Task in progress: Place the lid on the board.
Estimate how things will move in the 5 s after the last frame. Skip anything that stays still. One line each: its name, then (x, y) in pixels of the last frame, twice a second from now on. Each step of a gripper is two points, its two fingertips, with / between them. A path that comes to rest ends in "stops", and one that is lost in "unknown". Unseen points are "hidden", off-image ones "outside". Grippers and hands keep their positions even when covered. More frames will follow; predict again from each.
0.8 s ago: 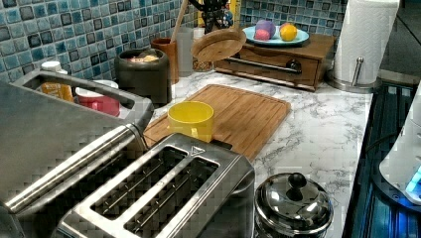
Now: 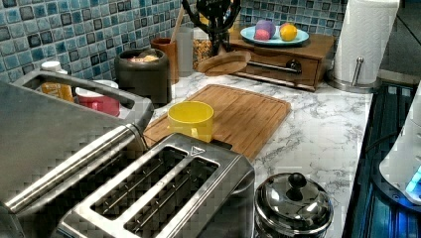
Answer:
round wooden lid: (224, 62) (241, 78) (251, 89) (248, 91) (246, 94) stops
robot gripper: (216, 53)/(228, 50) (234, 73)/(245, 70) (244, 86)/(255, 83) (241, 87)/(253, 84) (232, 87)/(258, 81) (226, 86)/(259, 79) (226, 87)/(259, 80) stops

